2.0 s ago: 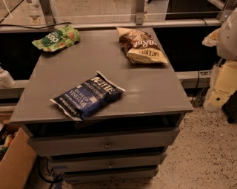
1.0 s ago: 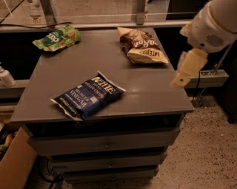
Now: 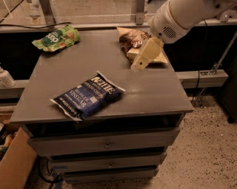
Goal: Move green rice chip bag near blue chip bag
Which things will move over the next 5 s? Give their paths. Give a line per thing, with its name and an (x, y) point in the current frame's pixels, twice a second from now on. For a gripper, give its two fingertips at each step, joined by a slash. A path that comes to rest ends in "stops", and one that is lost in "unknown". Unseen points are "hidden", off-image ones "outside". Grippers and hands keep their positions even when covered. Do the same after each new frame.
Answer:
robot gripper: (135, 69)/(149, 23) (124, 68)/(137, 23) (107, 66)/(120, 24) (92, 60)/(107, 22) (77, 55)/(94, 21) (66, 52)/(84, 21) (57, 53)/(74, 23) (54, 53)/(71, 24) (49, 54)/(65, 25) (47, 53)/(60, 26) (46, 49)/(55, 28)

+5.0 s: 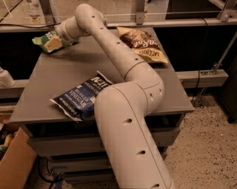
green rice chip bag: (56, 40) (53, 43) (51, 45) (59, 45) (62, 45) (63, 45) (65, 46) (65, 46) (65, 46) (64, 46) (62, 46)
robot gripper: (46, 49)/(55, 28) (50, 42)/(53, 33) (51, 41)/(52, 36) (57, 40)/(59, 35) (60, 42)/(64, 33) (61, 46)/(68, 31) (61, 50)/(72, 28) (66, 55)/(80, 27) (68, 54)/(81, 28) (69, 51)/(79, 30) (70, 48)/(75, 35)

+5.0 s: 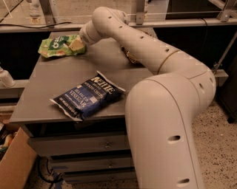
green rice chip bag: (62, 46) (63, 45) (64, 42) (66, 38) (68, 34) (71, 43) (75, 52) (77, 59) (77, 68) (72, 73) (70, 75)
robot gripper: (70, 48)/(75, 35) (70, 44)/(73, 37) (71, 39)/(74, 34) (73, 34)/(75, 29) (74, 29)/(77, 24) (78, 38)/(80, 32) (81, 46)/(84, 40) (84, 53)/(86, 47) (84, 61)/(87, 54) (83, 67)/(85, 60) (81, 70)/(84, 62)

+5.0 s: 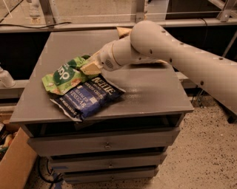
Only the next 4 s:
robot gripper: (81, 70)/(84, 62) (80, 74)/(90, 56) (79, 79)/(96, 50) (82, 80)/(105, 43) (90, 73)/(120, 36) (98, 66)/(135, 29) (101, 61)/(140, 25) (120, 48)/(162, 13) (139, 34)/(185, 1)

